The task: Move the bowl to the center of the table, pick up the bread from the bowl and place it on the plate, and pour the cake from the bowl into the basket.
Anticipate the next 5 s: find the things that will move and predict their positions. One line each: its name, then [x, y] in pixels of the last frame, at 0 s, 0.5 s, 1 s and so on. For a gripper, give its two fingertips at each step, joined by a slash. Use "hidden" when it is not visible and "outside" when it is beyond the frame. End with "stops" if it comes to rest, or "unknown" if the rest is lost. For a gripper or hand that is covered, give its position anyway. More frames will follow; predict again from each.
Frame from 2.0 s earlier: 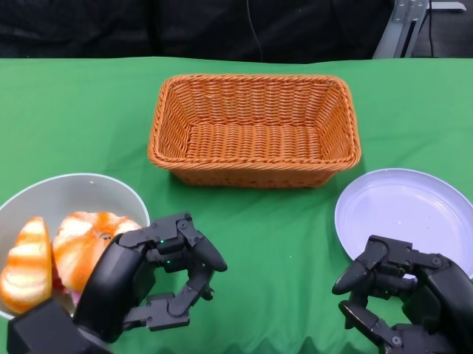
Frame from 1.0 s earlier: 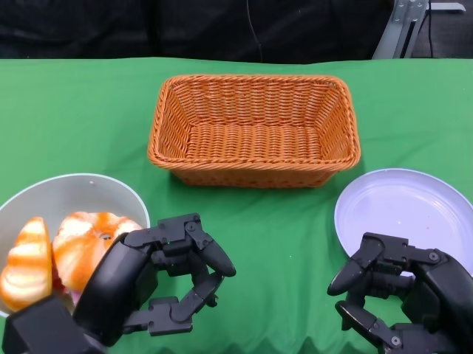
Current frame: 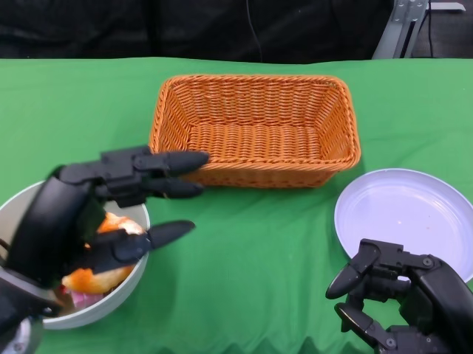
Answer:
grey bowl: [64, 251] [64, 251] [64, 251] [64, 251] [64, 251] [82, 251] [107, 253] [131, 253] [154, 254] [181, 254] [208, 255]
croissant bread: [98, 252] [98, 252] [98, 252] [98, 252] [98, 255] [118, 254] [143, 254] [166, 254] [188, 254] [215, 255] [236, 255]
croissant bread: [26, 267] [26, 267] [26, 267] [26, 268] [27, 274] [47, 272] [74, 272] [98, 272] [122, 273] [149, 272] [172, 272]
pink-purple striped cake slice: [84, 281] [84, 281] [84, 281] [84, 281] [84, 282] [102, 281] [127, 281] [150, 282] [172, 282] [198, 282] [220, 282]
left gripper: [194, 225]/[208, 156] [97, 183]/[76, 115] [37, 179]/[9, 121] [30, 211]/[0, 165] [38, 237]/[7, 192] [51, 238]/[29, 198] [74, 245]/[56, 204] [100, 248]/[79, 206] [122, 251]/[99, 208] [148, 251]/[124, 210] [175, 270]/[154, 225]
right gripper: [336, 306]/[327, 296] [332, 310]/[324, 301] [328, 312]/[320, 303] [325, 313]/[317, 304] [323, 314]/[316, 305] [323, 314]/[316, 305] [323, 314]/[316, 305] [322, 316]/[314, 307] [321, 316]/[313, 308] [320, 317]/[312, 309] [319, 319]/[310, 310]

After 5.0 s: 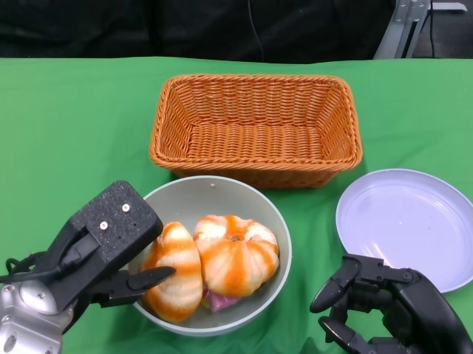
grey bowl: [208, 255] [226, 245] stops
croissant bread: [236, 255] [254, 243] stops
croissant bread: [172, 272] [197, 260] stops
pink-purple striped cake slice: [220, 282] [244, 271] [243, 267] stops
left gripper: [175, 270]/[154, 225] [191, 267]/[168, 218] [179, 250]/[154, 194] [155, 226]/[143, 169] [133, 200]/[145, 181] [117, 204]/[129, 198] [116, 203]/[127, 198] [120, 201]/[129, 195] [123, 201]/[132, 195] [126, 201]/[135, 195] [129, 201]/[138, 196]
right gripper: [319, 319]/[310, 310] [318, 321]/[310, 313] [318, 322]/[310, 314] [318, 322]/[310, 314] [321, 318]/[314, 310] [326, 306]/[318, 295] [302, 286]/[283, 247] [279, 274]/[251, 213] [266, 274]/[237, 212] [254, 274]/[224, 211] [260, 285]/[228, 215]

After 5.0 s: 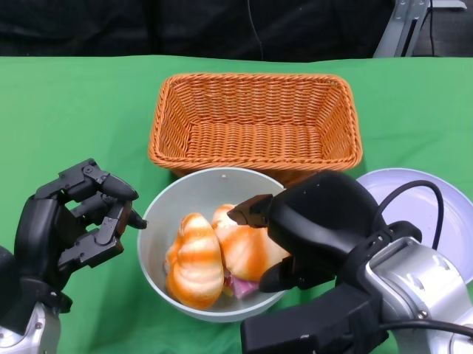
croissant bread: [253, 242] [253, 242] [251, 240] [249, 238] [247, 239] [246, 231] [244, 198] [299, 191] [369, 190] [439, 190] [439, 227]
left gripper: [129, 201]/[138, 196] [135, 201]/[144, 196] [139, 199]/[147, 195] [142, 199]/[150, 194] [144, 200]/[152, 195] stops
right gripper: [260, 285]/[228, 215] [258, 292]/[228, 226] [252, 287]/[222, 223] [247, 283]/[217, 222] [243, 274]/[211, 224] [241, 263]/[212, 215] [242, 233]/[219, 182] [294, 224]/[279, 174] [360, 221]/[352, 171] [426, 218]/[426, 169] [423, 251]/[421, 206]

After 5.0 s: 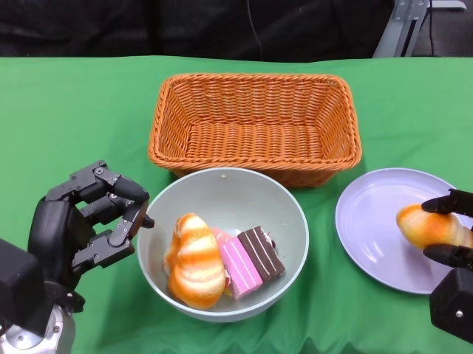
croissant bread: [439, 227] [435, 240] [430, 242] [424, 243] [420, 259] [418, 265] stops
left gripper: [145, 202]/[149, 198] [146, 203]/[150, 198] [144, 203]/[148, 198] [143, 204]/[147, 199] [143, 205]/[147, 201] [143, 206]/[147, 201] [143, 203]/[145, 199] [142, 198]/[144, 194] [142, 193]/[142, 189] [136, 187]/[135, 183] [126, 179]/[126, 176]
right gripper: [423, 251]/[421, 206] [418, 260]/[415, 218] [417, 267]/[414, 217] [416, 266]/[410, 208] [411, 264]/[404, 203] [391, 255]/[382, 192] [350, 256]/[332, 194] [302, 265]/[270, 208] [254, 274]/[209, 222] [229, 287]/[174, 240] [218, 304]/[157, 260]

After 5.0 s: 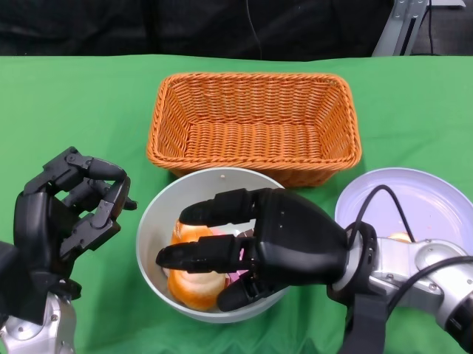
left gripper: [126, 179]/[126, 176] [128, 181]/[127, 176] [101, 176]/[107, 169] [93, 178]/[106, 172] [96, 178]/[108, 172] [97, 179]/[109, 172] [97, 179]/[111, 172] [99, 179]/[111, 172] [102, 179]/[110, 172] [105, 180]/[111, 172] [107, 181]/[114, 173]
right gripper: [218, 304]/[157, 260] [218, 297]/[154, 265] [215, 296]/[155, 267] [218, 302]/[159, 278] [213, 301]/[171, 284] [210, 298]/[174, 287] [207, 296]/[177, 290] [204, 288]/[182, 288] [219, 274]/[185, 270] [230, 272]/[183, 258] [235, 287]/[175, 257]

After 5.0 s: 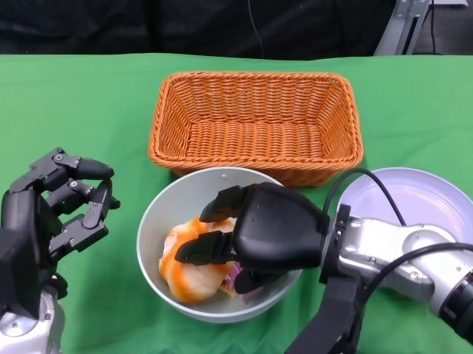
croissant bread: [198, 259] [198, 259] [198, 259] [197, 260] [195, 263] [200, 264] [207, 255] [205, 230] [233, 197] [288, 163] [373, 145]
left gripper: [107, 181]/[114, 173] [107, 178]/[112, 172] [96, 178]/[106, 170] [78, 174]/[90, 166] [70, 172]/[82, 163] [70, 173]/[82, 165] [72, 177]/[84, 168] [74, 179]/[85, 170] [73, 183]/[83, 174] stops
right gripper: [235, 287]/[175, 257] [217, 293]/[160, 258] [219, 294]/[163, 255] [214, 296]/[160, 255] [206, 299]/[156, 260] [210, 298]/[162, 262] [212, 290]/[169, 253] [210, 265]/[167, 224] [239, 233]/[199, 184] [287, 198]/[259, 141] [363, 178]/[350, 118]

